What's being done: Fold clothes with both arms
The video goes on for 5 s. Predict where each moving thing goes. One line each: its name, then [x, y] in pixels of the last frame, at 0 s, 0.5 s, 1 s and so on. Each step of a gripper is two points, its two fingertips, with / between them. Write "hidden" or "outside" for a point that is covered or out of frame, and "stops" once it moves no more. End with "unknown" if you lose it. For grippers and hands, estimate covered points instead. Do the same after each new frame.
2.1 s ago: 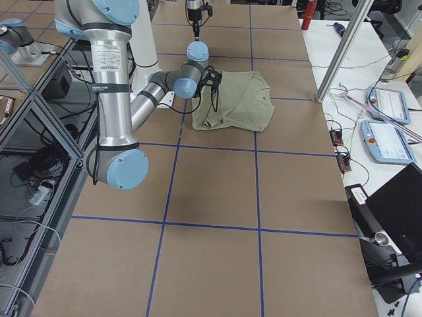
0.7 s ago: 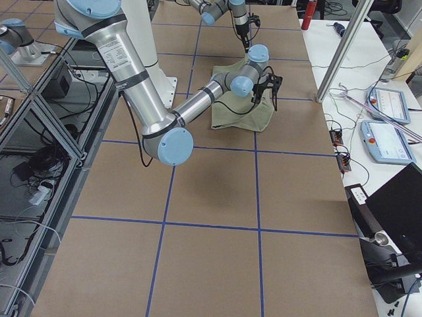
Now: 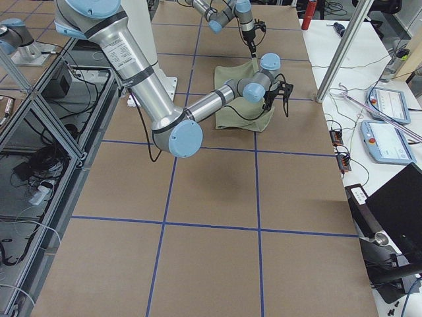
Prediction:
olive green shirt: [243, 98] [244, 98] [244, 99] [244, 99] [243, 100] [243, 100] [243, 100] [243, 100] [237, 104] [230, 109] [206, 116]
robot's right gripper: [270, 110]/[269, 110] [271, 110]/[271, 111] [270, 108]/[270, 109] [271, 107]/[268, 117] [252, 109]/[248, 124] [228, 115]/[225, 129] [222, 119]/[219, 133] [221, 122]/[219, 129] [218, 124]/[218, 125] [198, 124]/[197, 125] [163, 122]/[163, 123]

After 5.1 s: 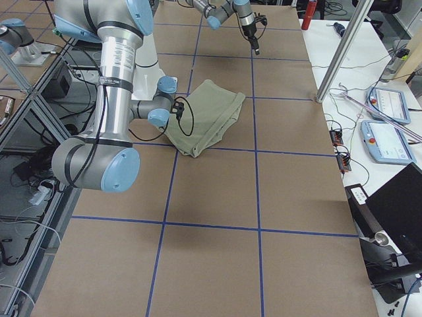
olive green shirt: [201, 118] [200, 118] [199, 118] [198, 118] [198, 118] [199, 118] [202, 115] [205, 113] [209, 111] [223, 105] [238, 100]
robot's left gripper: [254, 50]/[257, 55] [248, 55]/[250, 60] [226, 70]/[229, 76] [210, 79]/[215, 84] [208, 79]/[213, 85] [205, 81]/[210, 86] [206, 84]/[207, 85] [212, 81]/[213, 81] [226, 76]/[227, 76] [244, 73]/[244, 74] [263, 71]/[263, 71]
robot's right gripper: [159, 122]/[158, 123] [166, 113]/[164, 124] [198, 99]/[193, 115] [206, 96]/[202, 112] [208, 95]/[203, 111] [208, 94]/[203, 111] [209, 95]/[204, 111] [210, 95]/[205, 111] [211, 95]/[206, 111] stops

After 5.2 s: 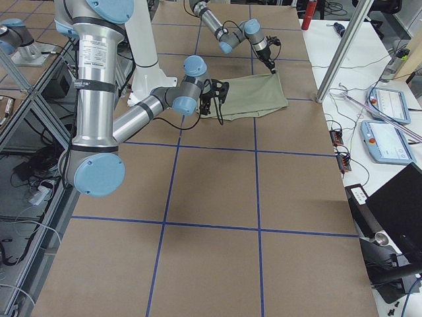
robot's left gripper: [272, 73]/[272, 73] [287, 76]/[287, 76] [293, 72]/[295, 74] [287, 65]/[292, 69] [269, 58]/[272, 61] [253, 46]/[255, 50] [244, 43]/[245, 46] stops
robot's right gripper: [214, 96]/[209, 113] [214, 95]/[209, 112] [214, 95]/[209, 111] [215, 97]/[210, 113] [222, 90]/[218, 104] [222, 91]/[221, 103] [221, 97]/[221, 107] [217, 102]/[218, 111] [215, 105]/[215, 114] [214, 106]/[214, 114] [214, 109]/[215, 117]

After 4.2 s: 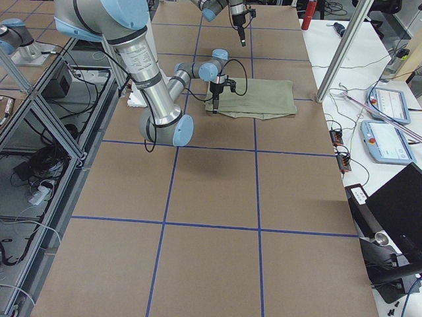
robot's right gripper: [214, 105]/[214, 114] [214, 107]/[214, 115] [213, 113]/[215, 122] [217, 111]/[218, 119] [228, 102]/[230, 110] [230, 104]/[232, 113] [226, 107]/[228, 115] [226, 109]/[228, 118] [231, 118]/[232, 127] [235, 117]/[236, 126] [243, 103]/[245, 113]

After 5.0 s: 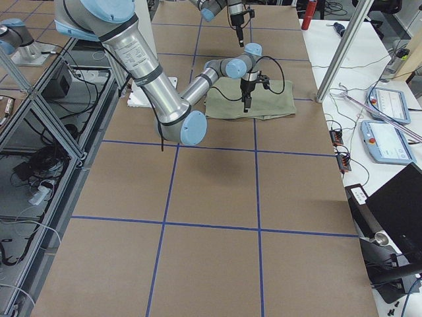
robot's right gripper: [242, 103]/[244, 113] [253, 107]/[256, 116] [256, 109]/[260, 119] [256, 111]/[260, 120] [258, 113]/[262, 122] [261, 117]/[265, 126] [264, 118]/[269, 128] [268, 109]/[272, 118] [267, 109]/[272, 118] [272, 111]/[277, 119] [271, 113]/[277, 121]

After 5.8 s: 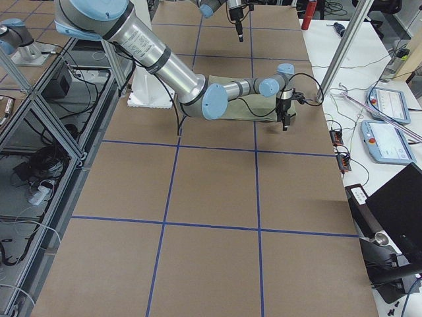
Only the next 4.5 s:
robot's left gripper: [241, 42]/[242, 43] [241, 41]/[241, 43] [231, 50]/[233, 51] [213, 66]/[216, 70] [212, 73]/[216, 79] [210, 75]/[214, 82] [210, 77]/[214, 83] [210, 78]/[214, 83] stops
robot's right gripper: [278, 121]/[284, 130] [284, 121]/[289, 131] [277, 106]/[282, 117] [261, 103]/[264, 115] [253, 100]/[255, 113] stops

